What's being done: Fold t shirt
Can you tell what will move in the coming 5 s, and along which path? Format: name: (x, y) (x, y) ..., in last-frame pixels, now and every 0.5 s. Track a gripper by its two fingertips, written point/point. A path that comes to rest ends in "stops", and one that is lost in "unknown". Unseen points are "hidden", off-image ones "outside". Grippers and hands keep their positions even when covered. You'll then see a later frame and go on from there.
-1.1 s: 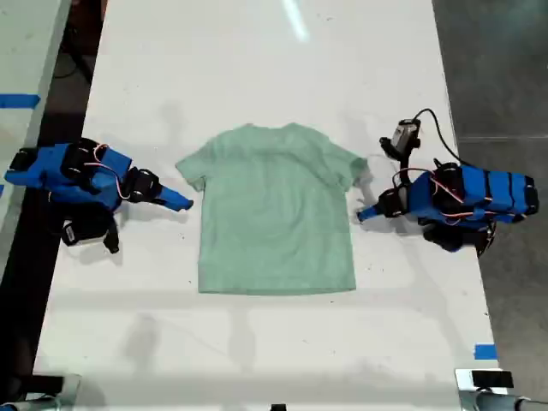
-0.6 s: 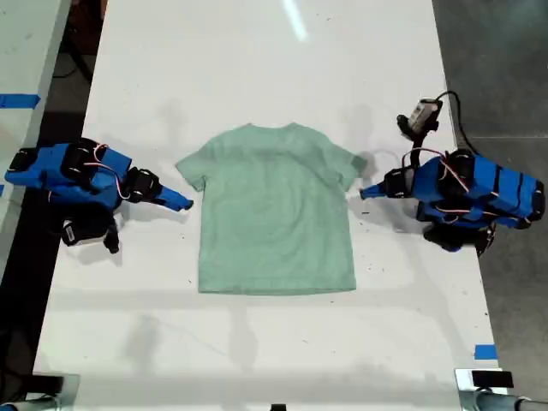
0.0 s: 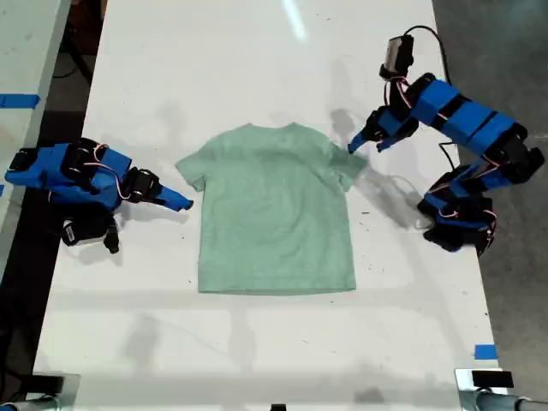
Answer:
robot's right gripper: (374, 145)/(394, 147) (363, 158)/(380, 159) (355, 153)/(359, 153) (299, 170)/(302, 169) (285, 193)/(304, 186) (323, 155)/(334, 152) (365, 195)/(367, 195) (366, 216)/(370, 214) stops

